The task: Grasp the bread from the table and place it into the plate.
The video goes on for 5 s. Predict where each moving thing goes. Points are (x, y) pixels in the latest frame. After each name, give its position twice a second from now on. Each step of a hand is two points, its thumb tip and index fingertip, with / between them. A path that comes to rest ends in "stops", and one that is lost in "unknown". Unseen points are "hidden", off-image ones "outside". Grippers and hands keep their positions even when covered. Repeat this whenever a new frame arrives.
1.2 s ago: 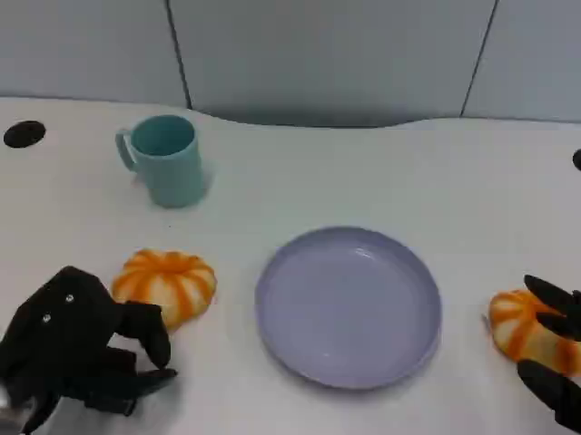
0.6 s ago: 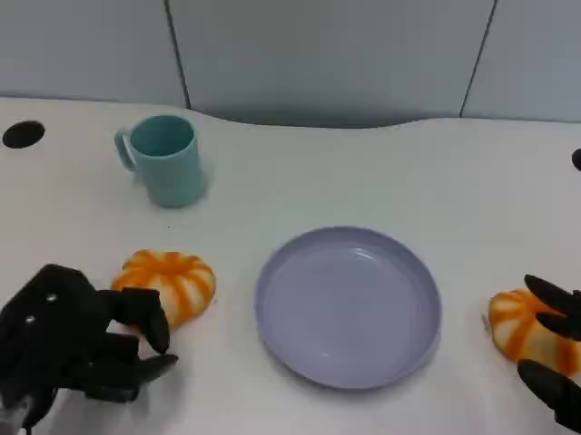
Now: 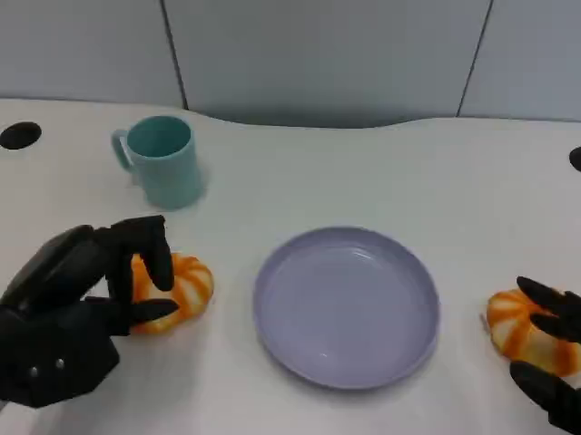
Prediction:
orange striped ring bread: (163, 291) (163, 291) (163, 291) (163, 290) (161, 287) (159, 284) (157, 280) (153, 273) (161, 259) (222, 241) (282, 223)
left robot hand: (178, 306)/(167, 289) (161, 320)/(212, 242) (152, 313)/(210, 221) (152, 315)/(200, 233) (157, 311)/(195, 238) (161, 306)/(189, 243) (164, 302)/(184, 247) (166, 296)/(182, 247) (175, 266)/(182, 225) (236, 248)/(237, 215) (296, 230)/(292, 206)
right robot hand: (511, 364)/(517, 279) (509, 362)/(517, 277) (509, 363)/(516, 277) (509, 363)/(517, 277) (515, 363)/(521, 275) (520, 362)/(526, 272) (524, 362)/(531, 271) (527, 363)/(534, 271) (525, 362)/(533, 271) (522, 359)/(531, 271) (519, 357)/(528, 270)

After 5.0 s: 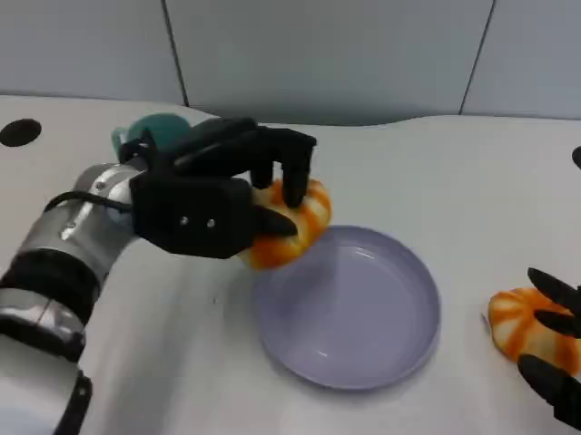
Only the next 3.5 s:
orange striped ring bread: (282, 223) (317, 271) (348, 323) (354, 326) (360, 330) stops
left robot hand: (296, 230)/(292, 206) (306, 267)/(322, 238) (304, 302)/(344, 268) (272, 279)/(315, 230) (240, 256)/(285, 192) (199, 270)/(239, 202) (165, 331)/(183, 284) (163, 358)/(163, 333)

